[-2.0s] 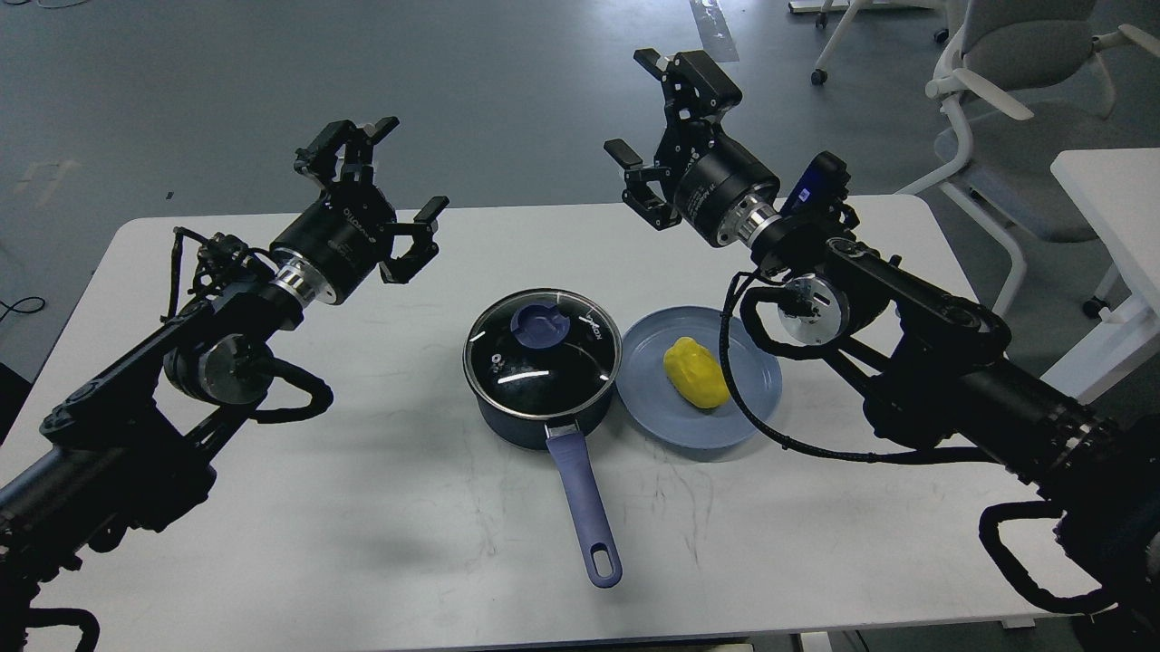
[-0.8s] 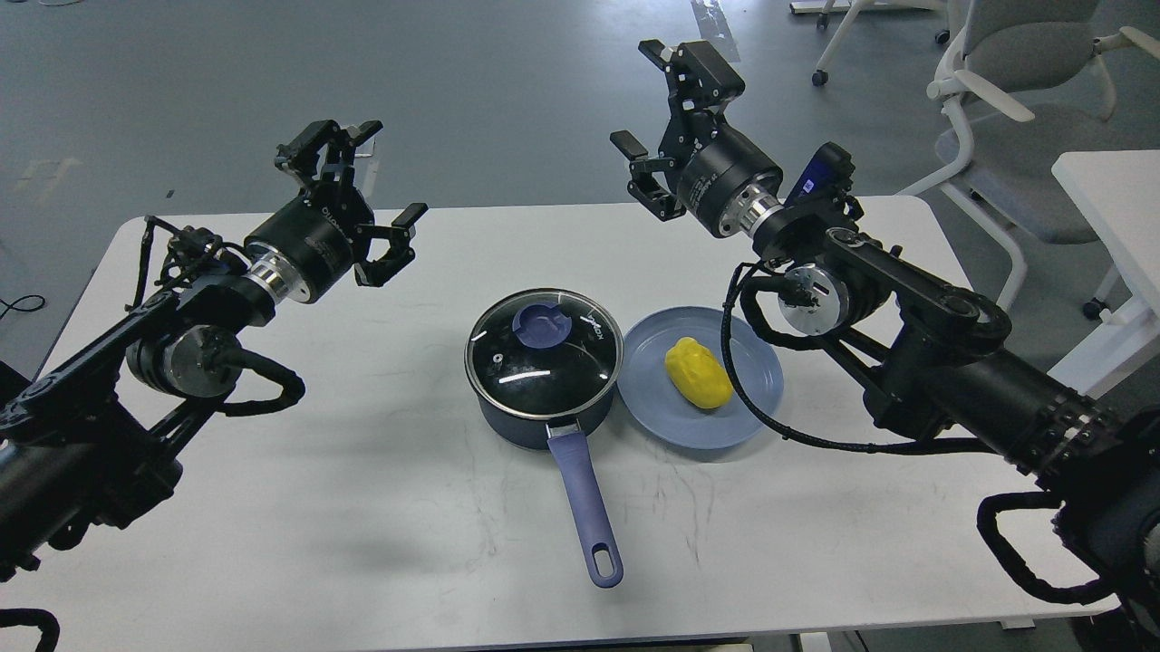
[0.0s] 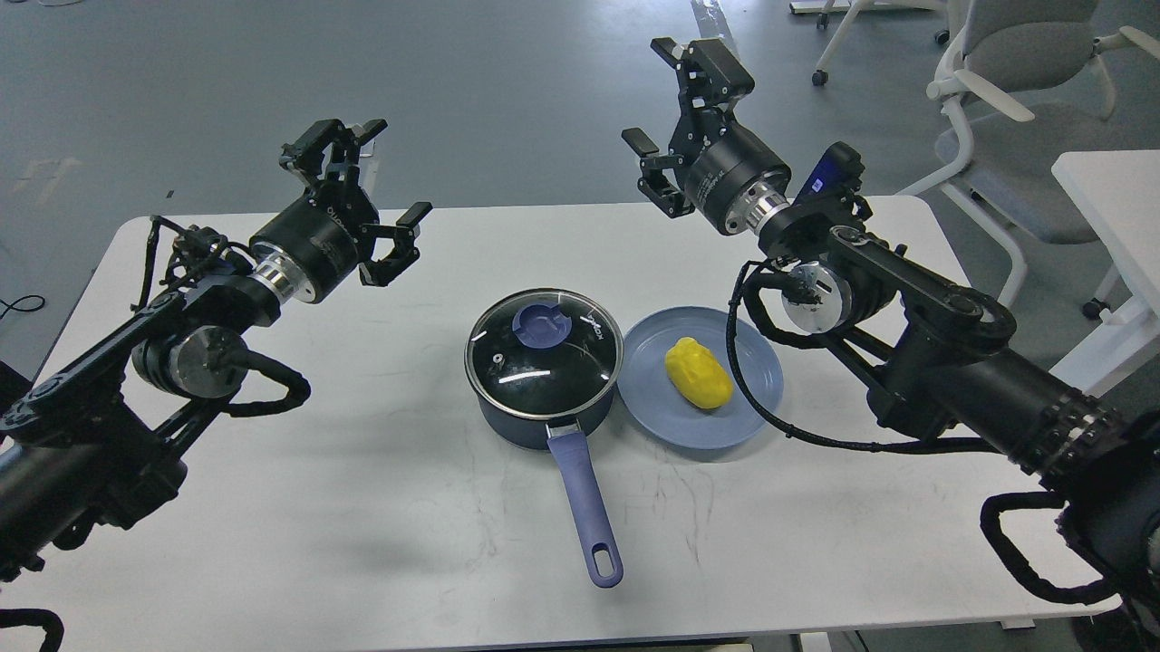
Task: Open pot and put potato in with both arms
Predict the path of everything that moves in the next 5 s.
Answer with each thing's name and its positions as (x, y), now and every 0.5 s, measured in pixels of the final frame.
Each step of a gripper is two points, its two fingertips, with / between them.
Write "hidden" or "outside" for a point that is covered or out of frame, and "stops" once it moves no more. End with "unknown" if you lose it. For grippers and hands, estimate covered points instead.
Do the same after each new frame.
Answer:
glass lid with blue knob: (542, 351) (542, 351) (542, 351) (542, 351) (542, 351) (542, 351) (542, 351) (557, 330) (497, 307) (358, 313) (303, 350)
robot's left gripper: (367, 122)/(413, 195) (377, 114)/(379, 178) (507, 199)/(456, 182) (562, 314)/(518, 253) (569, 344)/(528, 284) (574, 351)/(533, 294) (573, 336)/(551, 307) (573, 324)/(554, 300) (584, 211)/(565, 186) (356, 204)/(344, 195) (312, 324)/(299, 318)
robot's right gripper: (659, 45)/(630, 128) (666, 41)/(635, 124) (737, 34)/(699, 115) (812, 33)/(771, 113) (842, 59)/(804, 137) (856, 67)/(818, 144) (855, 85)/(818, 160) (855, 100)/(819, 173) (856, 94)/(819, 168) (845, 88)/(808, 163) (843, 97)/(808, 171)

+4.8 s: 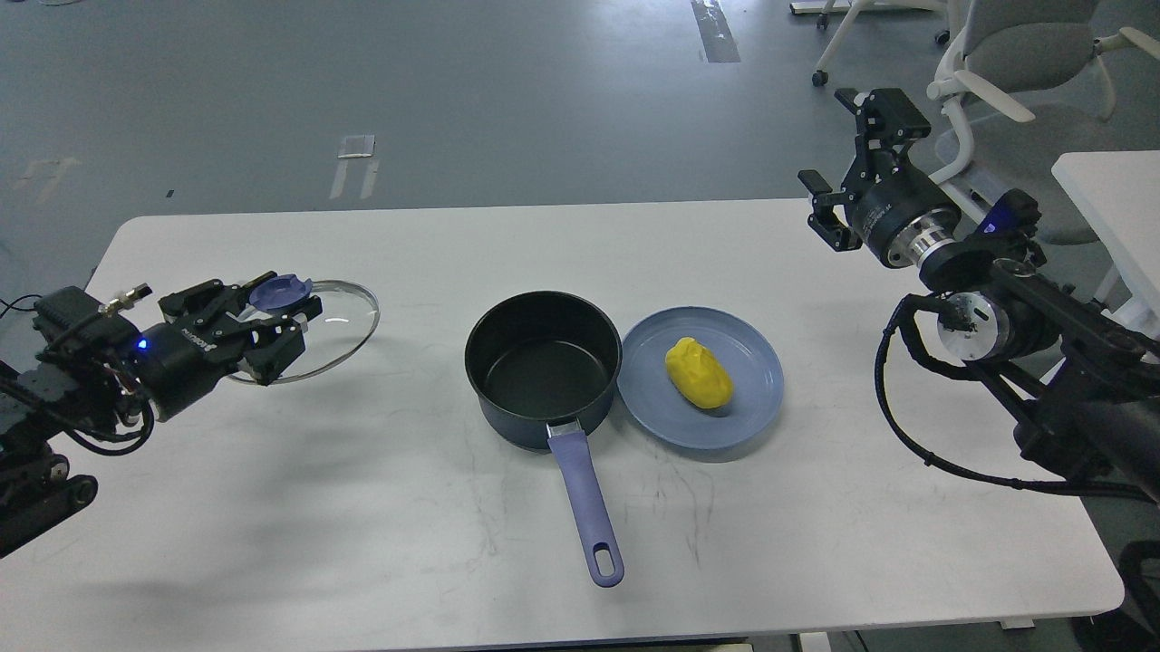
glass lid with blue knob: (303, 331) (303, 384) stops
robot's left gripper: (307, 295)/(295, 289) (313, 345)/(297, 338) (330, 374)/(275, 350) (335, 364)/(278, 343) (300, 253)/(241, 242) outside (346, 14)/(381, 107) (417, 113)/(457, 194) (387, 114)/(435, 193) (364, 105)/(415, 185) (354, 101)/(406, 181)
robot's right gripper: (843, 95)/(807, 170) (853, 99)/(817, 173) (855, 104)/(819, 178) (856, 104)/(820, 177) (860, 99)/(823, 173) (859, 83)/(820, 158) (831, 67)/(793, 146) (777, 67)/(739, 149) (737, 61)/(709, 145) (753, 52)/(749, 127) (737, 236)/(786, 225)

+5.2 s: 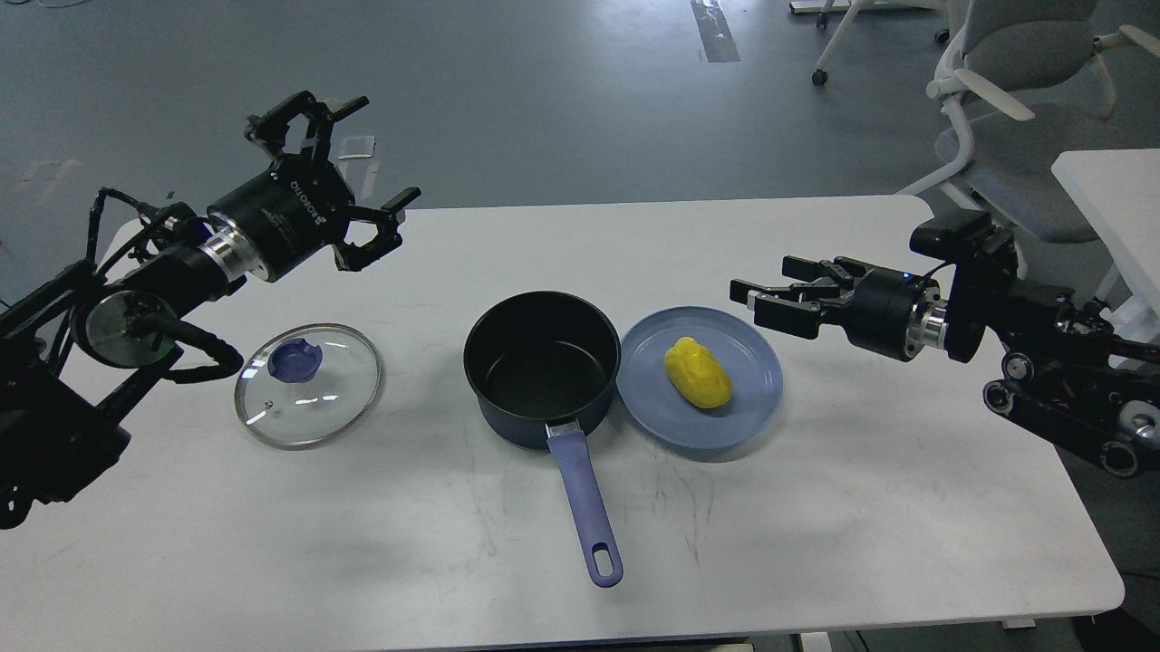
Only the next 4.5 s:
yellow potato: (698, 373) (697, 373) (690, 367) (670, 328) (619, 192) (539, 298) (538, 355) (515, 393) stops
robot's left gripper: (352, 102)/(404, 182) (338, 95)/(393, 175) (327, 102)/(384, 180) (315, 99)/(374, 176) (304, 95)/(364, 173) (298, 90)/(359, 168) (299, 91)/(360, 169) (303, 89)/(365, 167) (302, 88)/(366, 164) (304, 98)/(369, 172)
robot's right gripper: (735, 296)/(783, 275) (689, 351)/(733, 330) (669, 374)/(693, 360) (659, 327)/(676, 314) (608, 192)/(625, 178) (518, 323)/(560, 278) (523, 287)/(571, 255) (621, 23)/(624, 101) (677, 68)/(649, 151) (685, 82)/(654, 162)

